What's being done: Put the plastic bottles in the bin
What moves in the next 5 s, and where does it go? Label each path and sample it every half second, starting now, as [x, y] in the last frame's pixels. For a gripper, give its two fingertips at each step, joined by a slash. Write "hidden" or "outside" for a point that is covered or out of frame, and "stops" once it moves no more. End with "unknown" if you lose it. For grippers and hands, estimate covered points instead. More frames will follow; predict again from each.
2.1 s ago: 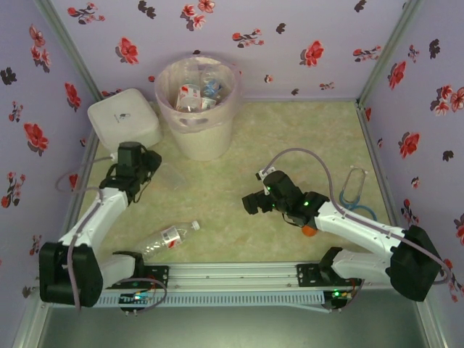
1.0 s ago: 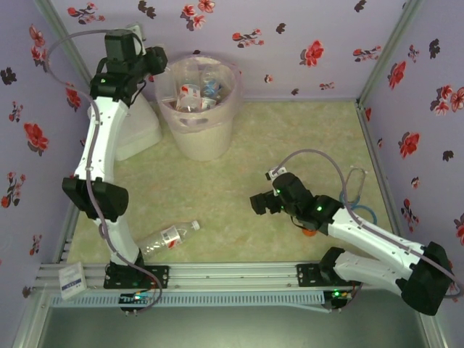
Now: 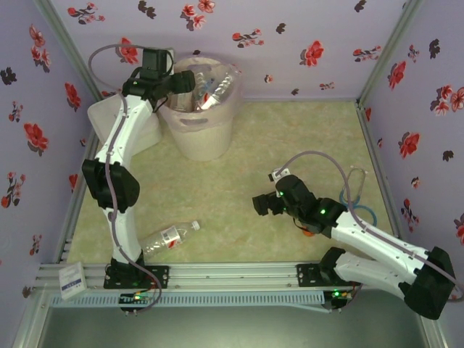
clear bottle with red label: [166, 239] [166, 239] [166, 239] [166, 239] [166, 239] [166, 239] [166, 239] [161, 236] [187, 211] [234, 174] [256, 157]
clear bottle with red label: [217, 91] [217, 91] [215, 90] [209, 90] stops
robot's left gripper: [168, 82]/[188, 80] [172, 66]/[197, 67] [204, 79]/[223, 83] [197, 80]/[212, 78] [190, 78]/[213, 78] [139, 122]/[164, 115] [119, 153]/[142, 142] [120, 155]/[141, 142] [123, 152]/[142, 138] [167, 140]/[184, 131] [220, 143]/[240, 140]
robot's right gripper: [258, 197]/[283, 188] [258, 198]/[283, 189] [257, 199]/[282, 191] [257, 201]/[281, 192] [253, 201]/[277, 191] [207, 223]/[215, 198] [193, 238]/[189, 214] [194, 235]/[193, 224] [215, 223]/[216, 215] [254, 199]/[260, 194] [260, 193]/[267, 188]

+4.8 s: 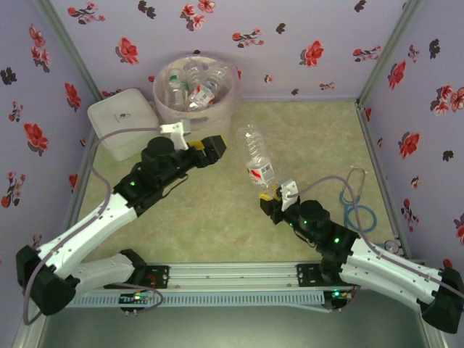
clear bottle with red label: [257, 159] [255, 155] [254, 151] [253, 148] [231, 117] [197, 73] [194, 78] [190, 83] stops
clear bottle with red label: [206, 90] [206, 90] [206, 90] [206, 90] [206, 90] [207, 89] [211, 88] [215, 87] stops
robot's left gripper: [204, 142]/[224, 138] [228, 138]/[247, 136] [231, 132]/[250, 133] [245, 135]/[258, 135] [240, 119]/[251, 120] [159, 32]/[174, 31] [172, 42]/[184, 41] [182, 72]/[193, 71] [175, 68]/[197, 66] [196, 57]/[225, 63] [198, 73]/[225, 79]
robot's right gripper: [261, 193]/[268, 188] [257, 190]/[264, 186] [260, 182]/[267, 179] [251, 186]/[258, 182] [245, 186]/[268, 175] [252, 187]/[276, 178] [260, 189]/[285, 181] stops

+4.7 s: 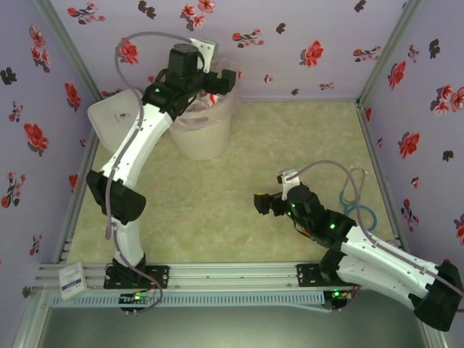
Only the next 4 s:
robot's left gripper: [202, 66]/[229, 73] [195, 69]/[222, 74] [120, 120]/[153, 119] [122, 169]/[150, 165] [129, 168]/[155, 166] [126, 162]/[152, 160] stops
robot's right gripper: [259, 193]/[283, 185] [263, 185]/[289, 178] [309, 164]/[338, 169] [323, 172]/[350, 179] [322, 170]/[348, 177] [317, 154]/[342, 160] stops

